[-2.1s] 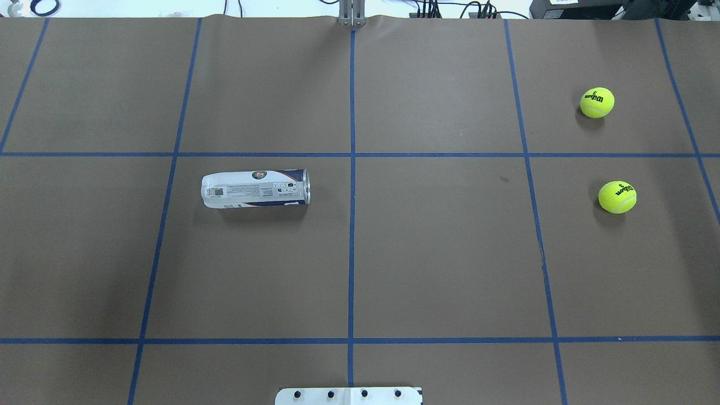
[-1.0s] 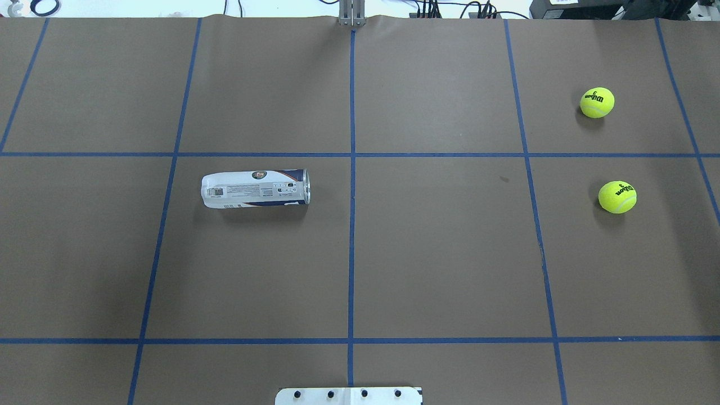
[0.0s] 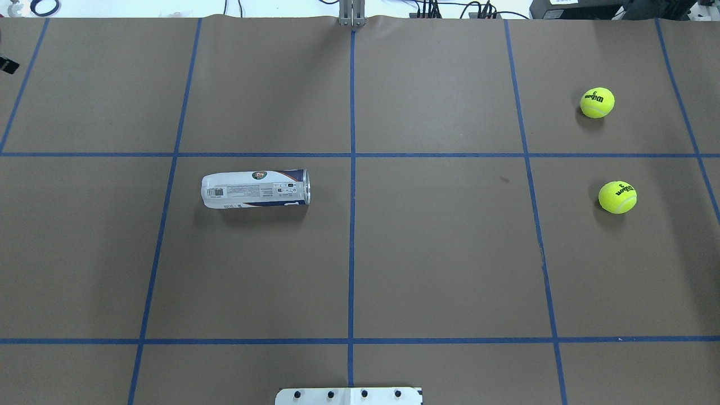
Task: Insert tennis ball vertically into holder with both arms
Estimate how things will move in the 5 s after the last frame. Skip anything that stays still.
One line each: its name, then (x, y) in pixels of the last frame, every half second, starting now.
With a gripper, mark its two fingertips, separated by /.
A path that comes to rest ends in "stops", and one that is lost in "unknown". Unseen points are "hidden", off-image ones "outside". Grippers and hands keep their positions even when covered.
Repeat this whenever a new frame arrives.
robot's left gripper: outside/(17, 70) (110, 39)/(137, 75) (202, 70)/(220, 108) (246, 95)/(254, 134) (282, 122)/(286, 162) (294, 138)/(296, 179) (299, 145)/(300, 184) (304, 156)/(304, 195) (302, 161)/(303, 200) (305, 165)/(305, 203) (308, 168)/(308, 205)

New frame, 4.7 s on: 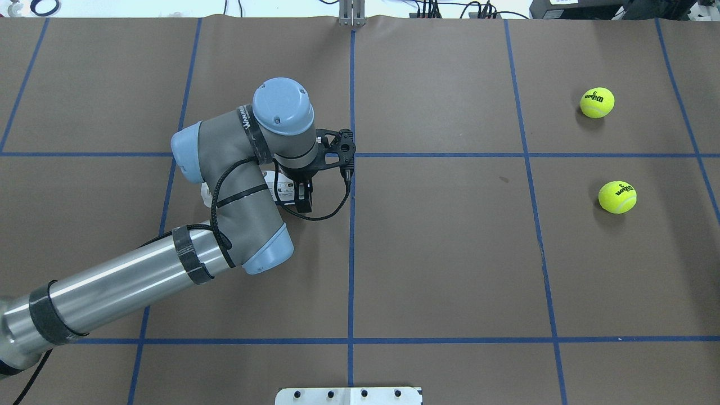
white and blue tennis ball can: (257, 188) (257, 187) (256, 181) (260, 171) (286, 153) (306, 134) (306, 118) (308, 126) (309, 139) (312, 141) (320, 150)
robot's left gripper: (307, 166)/(307, 204) (309, 167)/(308, 205) (306, 163)/(306, 197) (309, 155)/(309, 187) (327, 125)/(334, 160) (346, 76)/(366, 110) (309, 62)/(336, 91) (296, 78)/(325, 101) (291, 93)/(321, 117) (293, 95)/(323, 121) (308, 108)/(337, 134)

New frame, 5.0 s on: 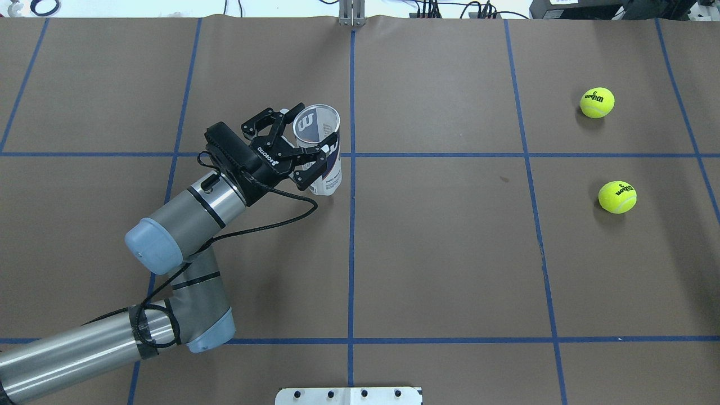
robot's left gripper: (306, 107)/(335, 133) (314, 112)/(343, 138) (315, 114)/(344, 140) (314, 115)/(343, 141) (312, 116)/(341, 142) (309, 116)/(340, 144) (309, 116)/(341, 145) (311, 112)/(346, 144) (306, 95)/(343, 128) (288, 86)/(325, 118) (234, 85)/(272, 116)

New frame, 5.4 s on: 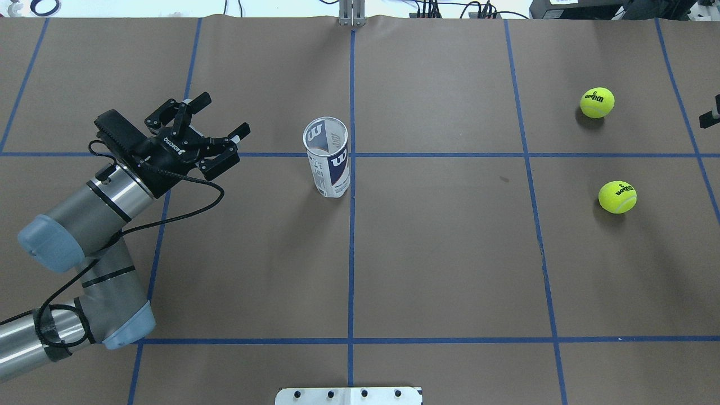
yellow tennis ball: (618, 197) (618, 197) (618, 197) (618, 197) (618, 197) (618, 197) (618, 197) (618, 197) (617, 197) (616, 198) (616, 181)
robot's left gripper: (213, 97)/(250, 126) (236, 151)/(265, 180) (239, 172)/(267, 201) stops
robot's right gripper: (701, 124)/outside (696, 126)/outside (670, 148)/(716, 152) (628, 178)/(670, 176) (620, 184)/(659, 180) (605, 190)/(643, 185) (600, 195)/(638, 189) (595, 195)/(633, 189) (594, 197)/(631, 191) (593, 199)/(628, 193) (596, 185)/(623, 181)

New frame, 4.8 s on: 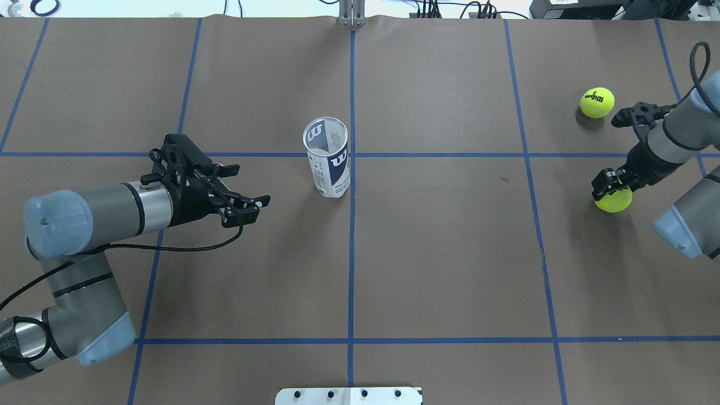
yellow tennis ball: (613, 196) (619, 157) (611, 122) (597, 106) (590, 98) (586, 93) stops
robot's left gripper: (240, 170)/(268, 199) (242, 171)/(270, 199) (256, 170)/(284, 198) (271, 165)/(301, 191) (287, 172)/(318, 196) (297, 175)/(328, 199) (307, 176)/(338, 199) (311, 174)/(343, 198) (310, 172)/(342, 196) (309, 170)/(341, 193) (314, 166)/(346, 188)
robot's right gripper: (594, 196)/(621, 192) (600, 155)/(627, 153) (591, 122)/(618, 120) (576, 104)/(603, 102) (569, 95)/(596, 93) (566, 91)/(593, 89) stops

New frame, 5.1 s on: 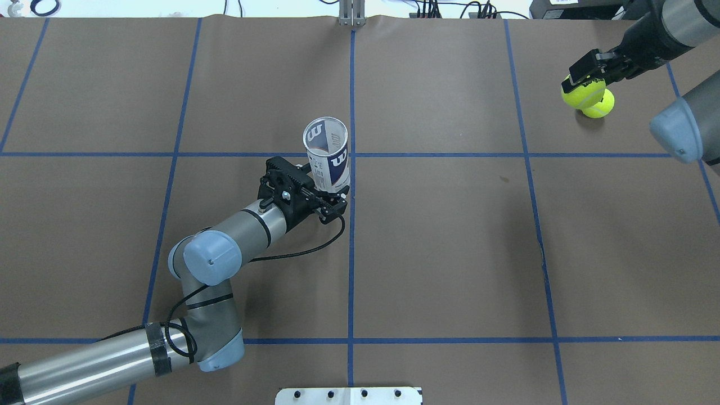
yellow tennis ball: (584, 91) (582, 90) (579, 88) (553, 83) (518, 78) (452, 87) (388, 96) (364, 102) (342, 107) (329, 115) (328, 116)
robot's right gripper: (563, 89)/(590, 87) (561, 88)/(588, 86) (559, 87)/(586, 85) (545, 84)/(572, 80) (496, 75)/(524, 74) (427, 74)/(457, 77) (368, 91)/(401, 94) (342, 96)/(377, 99) (320, 104)/(355, 105) (308, 112)/(343, 113) (308, 113)/(343, 114)

